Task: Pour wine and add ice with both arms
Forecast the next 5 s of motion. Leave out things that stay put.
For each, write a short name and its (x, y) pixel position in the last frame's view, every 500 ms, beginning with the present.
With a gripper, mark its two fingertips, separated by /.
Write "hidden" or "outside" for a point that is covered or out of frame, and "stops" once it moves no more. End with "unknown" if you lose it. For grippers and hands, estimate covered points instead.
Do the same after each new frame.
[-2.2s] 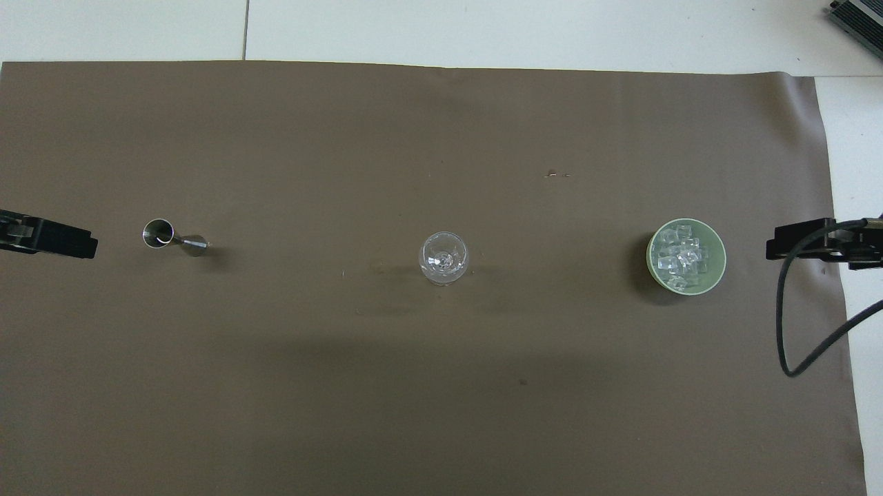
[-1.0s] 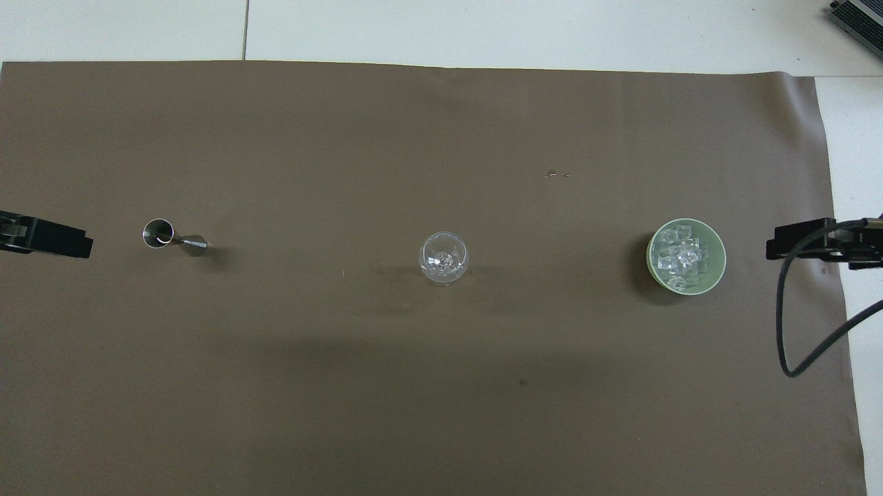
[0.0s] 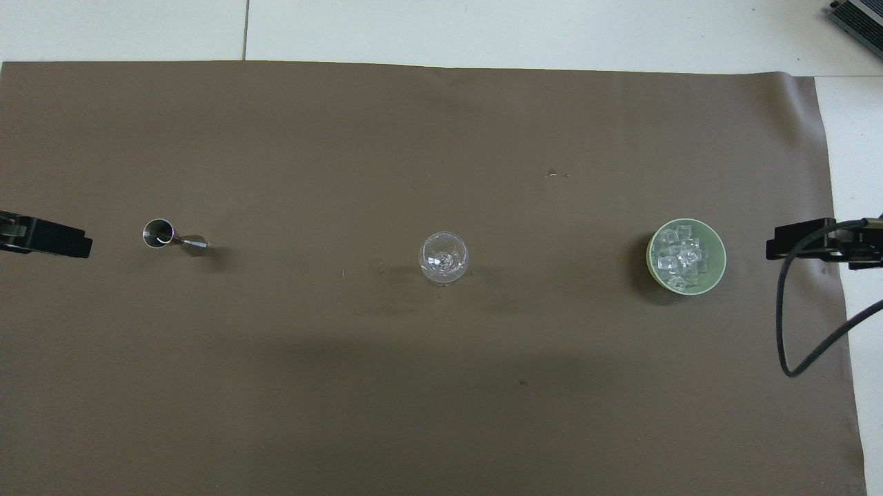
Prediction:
robot's left gripper: (82, 247)/(2, 236) (82, 247)/(2, 236) (82, 247)/(2, 236) (80, 247)/(0, 237) (72, 248)/outside (56, 260)/outside (63, 272)/(11, 295) (82, 270)/(46, 314) (92, 274)/(72, 329) (100, 273)/(85, 334) (79, 263)/(64, 323)

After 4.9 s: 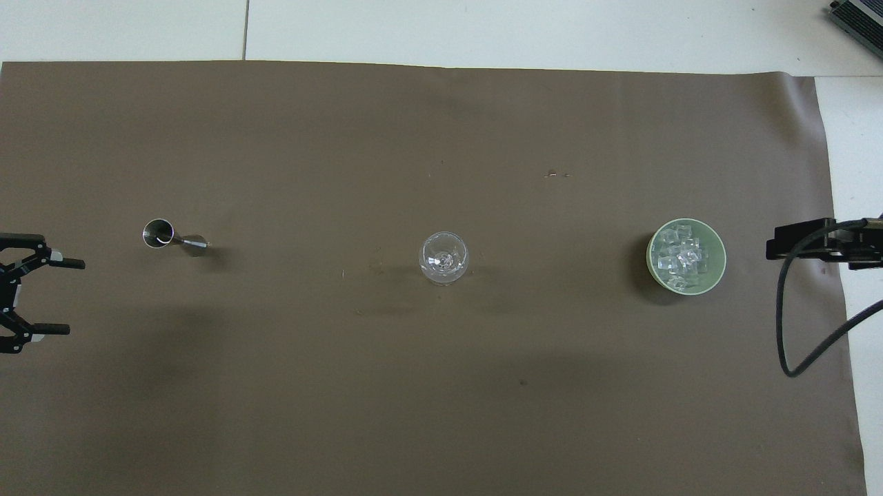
robot's left gripper: (81, 266)/(67, 326) (83, 255)/(73, 315) (106, 243)/(99, 301) (87, 232)/(86, 289) (105, 225)/(108, 280) (119, 219)/(123, 271) (135, 214)/(141, 264) (151, 212)/(156, 261) (164, 215)/(169, 263) (176, 218)/(181, 266) (182, 218)/(187, 266)

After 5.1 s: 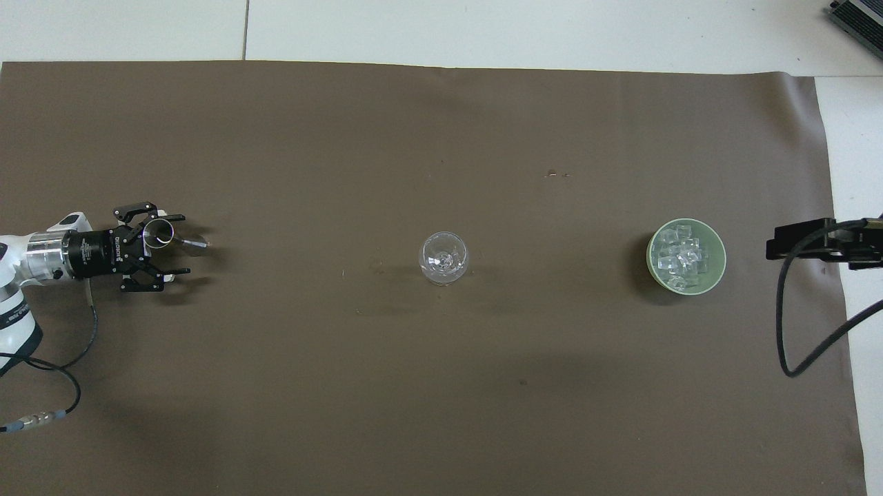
steel jigger: (174, 238) (174, 238) (174, 239) (174, 240) (174, 242) (176, 242) (194, 236) (220, 229) (255, 222) (295, 218) (336, 216)
robot's left gripper: (183, 218)/(187, 267) (183, 219)/(187, 268) (183, 222)/(187, 266) (188, 233)/(191, 254) (189, 238)/(190, 249) (191, 238)/(192, 249) (203, 232)/(203, 243) (241, 227)/(241, 239) (266, 221)/(266, 234) (318, 214)/(317, 228) (355, 210)/(354, 223)

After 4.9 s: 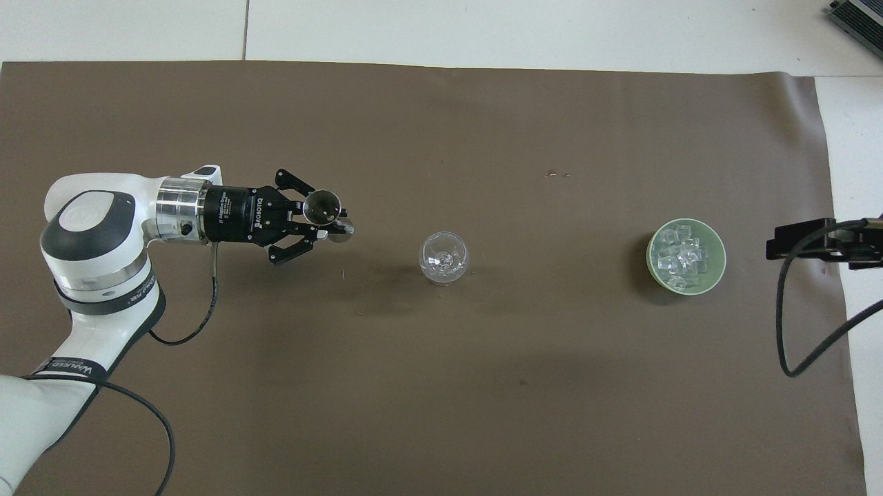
steel jigger: (328, 216) (359, 216) (377, 225) (391, 225) (398, 232) (405, 237) (409, 239) (410, 240) (412, 246) stops
robot's left gripper: (345, 212)/(344, 226) (373, 212)/(372, 225) (383, 222)/(383, 236) (392, 222)/(393, 236) (397, 228)/(397, 241) (402, 232)/(402, 245) (402, 231)/(402, 244) (401, 232)/(400, 246) (400, 237)/(399, 250) (400, 239)/(399, 253) (387, 240)/(385, 254)

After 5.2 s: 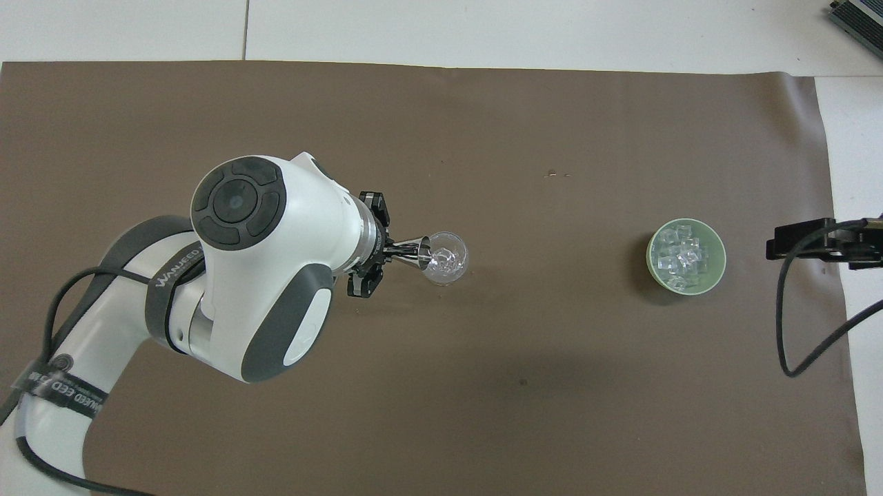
steel jigger: (407, 252) (411, 248) (410, 246) (408, 245) (414, 244) (420, 244) (423, 244) (424, 244) (421, 243) (418, 242) (397, 235)
robot's left gripper: (388, 242)/(386, 256) (394, 237)/(392, 251) (386, 235)/(384, 249) (385, 233)/(383, 247) (388, 229)/(385, 243) (388, 229)/(385, 243) (389, 231)/(385, 244) (388, 230)/(385, 244) (391, 230)/(388, 244) (393, 232)/(390, 246) (376, 223)/(373, 236)
robot's right gripper: (854, 257)/(774, 250) (854, 257)/(774, 250) (854, 257)/(774, 250) (854, 257)/(774, 250) (854, 257)/(774, 250) (854, 257)/(774, 250) (854, 257)/(774, 250) (854, 257)/(774, 250) (854, 257)/(774, 250) (852, 258)/(772, 251) (836, 251)/(760, 245)

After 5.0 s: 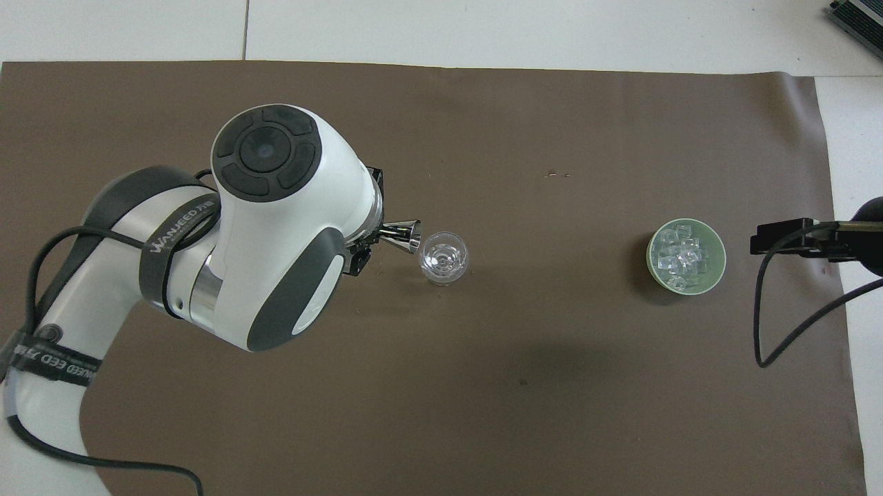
steel jigger: (396, 234) (362, 222) (321, 215) (284, 215) (255, 222) (232, 234) (213, 242) (199, 245) (189, 238) stops
clear ice cube: (679, 269) (679, 269) (679, 269) (679, 269) (679, 269) (679, 269) (679, 269) (679, 269) (681, 267) (687, 256) (693, 245)
robot's left gripper: (375, 223)/(372, 236) (349, 214)/(346, 228) (311, 204)/(308, 217) (282, 204)/(280, 218) (258, 211)/(258, 224) (240, 228)/(240, 241) (230, 235)/(230, 248) (217, 238)/(218, 251) (206, 231)/(208, 243) stops
robot's right gripper: (834, 250)/(758, 245) (782, 243)/(717, 251) (753, 235)/(696, 250) (733, 231)/(682, 246) (720, 247)/(674, 262) (710, 254)/(676, 266) (706, 256)/(679, 265) (701, 258)/(683, 264) (698, 259)/(686, 262) (711, 246)/(699, 249) (692, 240)/(678, 242)

